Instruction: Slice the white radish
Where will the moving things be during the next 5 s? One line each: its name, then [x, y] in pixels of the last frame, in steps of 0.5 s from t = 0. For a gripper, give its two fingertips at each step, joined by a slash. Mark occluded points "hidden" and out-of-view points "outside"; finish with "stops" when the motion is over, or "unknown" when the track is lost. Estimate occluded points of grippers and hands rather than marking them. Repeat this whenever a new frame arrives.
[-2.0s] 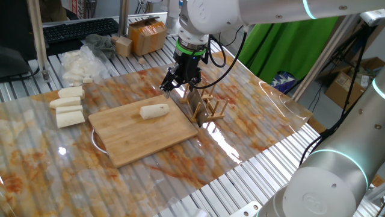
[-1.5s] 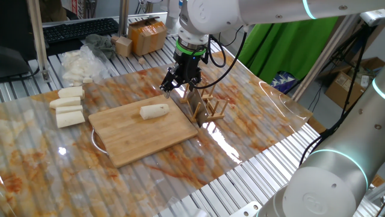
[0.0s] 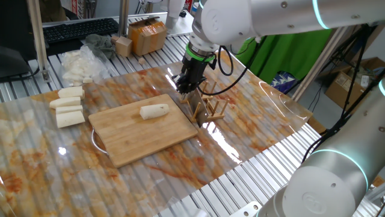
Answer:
gripper: [181, 98]/[181, 98] [184, 95]/[184, 95] [187, 91]/[187, 91] [189, 88]/[189, 88] [188, 88]/[192, 87] [189, 88]/[192, 87] [188, 88]/[192, 87] [188, 88]/[192, 87] [192, 88]/[196, 88] [191, 88]/[199, 87] [192, 89]/[200, 88]

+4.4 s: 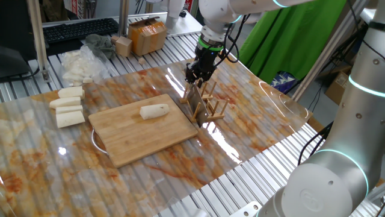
gripper: [190, 88]/[197, 87] [191, 88]/[199, 87] [192, 91]/[200, 90] [191, 93]/[199, 92] [191, 94]/[199, 93] [191, 94]/[199, 93] [191, 94]/[199, 93] [191, 94]/[199, 93] [191, 94]/[199, 93] [190, 94]/[201, 93] [190, 96]/[202, 95]

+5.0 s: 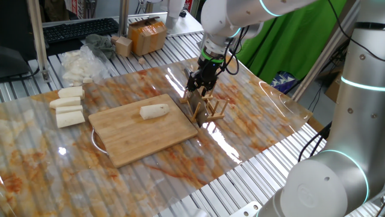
steel cleaver knife: [196, 102] [196, 102] [196, 102] [196, 102] [196, 102] [196, 102] [197, 102] [197, 102] [198, 97] [204, 89] [201, 85]
gripper: [190, 96]/[202, 96] [191, 100]/[199, 99] [190, 101]/[198, 101] [190, 102]/[198, 102] [190, 102]/[198, 102] [190, 102]/[197, 102] [192, 103]/[193, 103] [191, 102]/[191, 102] [192, 98]/[192, 98] [198, 89]/[198, 89] [197, 85]/[197, 85]

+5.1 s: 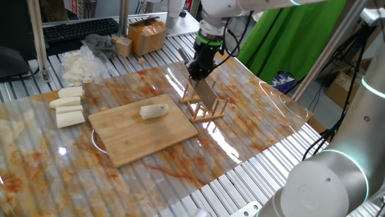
steel cleaver knife: [200, 85] [192, 87] [176, 99] [164, 106] [159, 109] [160, 110] [160, 109] [161, 109] [157, 110] [152, 111] [147, 114]
gripper: [195, 85]/[195, 85] [184, 88]/[185, 88] [172, 97]/[172, 97] [159, 104]/[160, 104] [155, 106]/[156, 106] [155, 107]/[156, 107] [155, 107]/[156, 107] [156, 107]/[156, 107] [156, 107]/[156, 107] [150, 108]/[150, 108] [139, 112]/[139, 112]

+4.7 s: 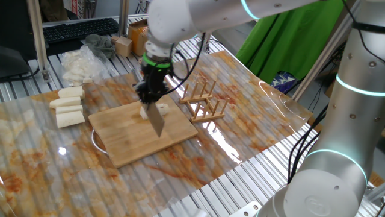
steel cleaver knife: [151, 112] [144, 116] [137, 121] [137, 121] [137, 122] [137, 119] [142, 114] [148, 108] [153, 107] stops
gripper: [147, 109]/[147, 109] [138, 113]/[138, 113] [133, 118]/[133, 118] [132, 119]/[132, 119] [132, 118]/[132, 118] [132, 119]/[133, 118] [136, 115]/[136, 115] [142, 108]/[142, 108] [149, 106]/[149, 106] stops

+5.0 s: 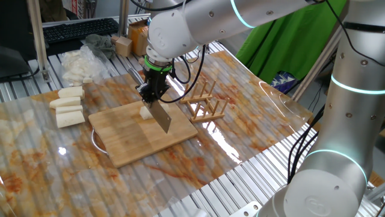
steel cleaver knife: [154, 108] [154, 108] [153, 109] [153, 110] [152, 112] [153, 112] [152, 114] [150, 115] [152, 113] [151, 115] [151, 117]
gripper: [148, 107]/[149, 107] [148, 107]/[148, 107] [148, 107]/[148, 107] [148, 108]/[148, 107] [146, 110]/[146, 110] [147, 109]/[148, 109] [146, 111]/[146, 111] [144, 112]/[145, 112] [146, 111]/[146, 111] [146, 113]/[147, 112] [146, 116]/[146, 116]

